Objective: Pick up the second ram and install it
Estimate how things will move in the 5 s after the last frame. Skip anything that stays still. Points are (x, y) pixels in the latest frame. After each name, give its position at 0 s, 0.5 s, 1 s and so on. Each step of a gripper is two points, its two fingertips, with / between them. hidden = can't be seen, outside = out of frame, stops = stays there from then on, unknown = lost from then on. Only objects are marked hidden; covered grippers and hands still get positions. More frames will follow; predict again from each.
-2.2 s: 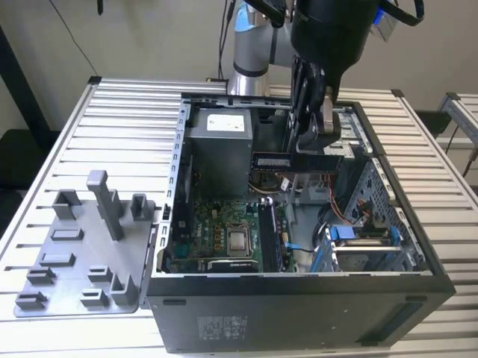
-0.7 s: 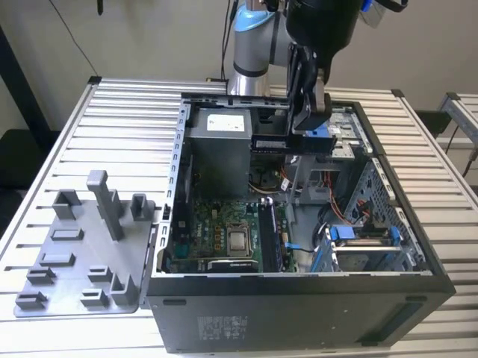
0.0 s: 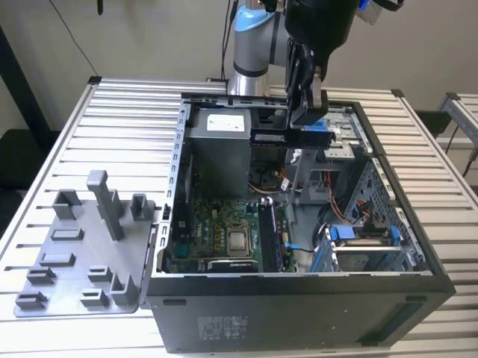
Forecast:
RAM stick with white label: (292, 139) (291, 135) (289, 131) (288, 127) (287, 124) stops
black two-finger gripper: (293, 141)/(292, 136) (291, 136)/(291, 132) (290, 132)/(289, 128) (289, 129)/(288, 125) (288, 126)/(287, 122) stops

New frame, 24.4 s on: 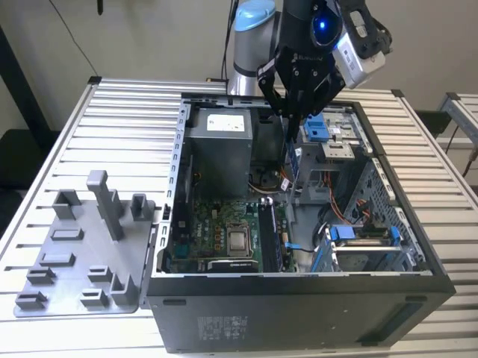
RAM stick with white label: (290, 140) (290, 141) (290, 141) (290, 141) (290, 142) (290, 142) (289, 144) (289, 146) (289, 148) stops
black two-finger gripper: (288, 141)/(292, 140) (288, 141)/(292, 141) (288, 142)/(292, 141) (288, 142)/(292, 142) (288, 142)/(292, 142) (287, 143)/(292, 143) (287, 145)/(292, 145) (287, 147)/(292, 147) (287, 149)/(291, 149) stops

